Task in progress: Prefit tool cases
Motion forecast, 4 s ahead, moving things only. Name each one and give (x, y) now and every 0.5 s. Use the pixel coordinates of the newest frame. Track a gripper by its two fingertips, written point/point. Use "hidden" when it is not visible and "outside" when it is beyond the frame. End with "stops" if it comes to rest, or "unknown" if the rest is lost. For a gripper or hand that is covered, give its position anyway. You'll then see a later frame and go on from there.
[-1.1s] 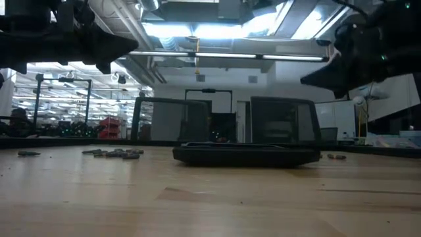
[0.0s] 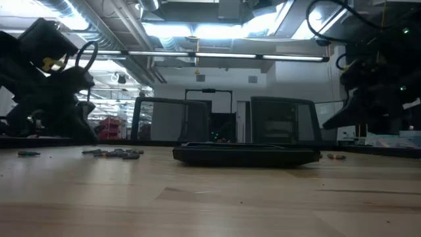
robot's left gripper: (96, 143)/(96, 143) (113, 78)/(113, 78) (111, 53)/(111, 53) stops
robot's right gripper: (322, 127)/(322, 128) (319, 93)/(318, 94) (324, 61)/(324, 61) (323, 66)/(323, 67) stops

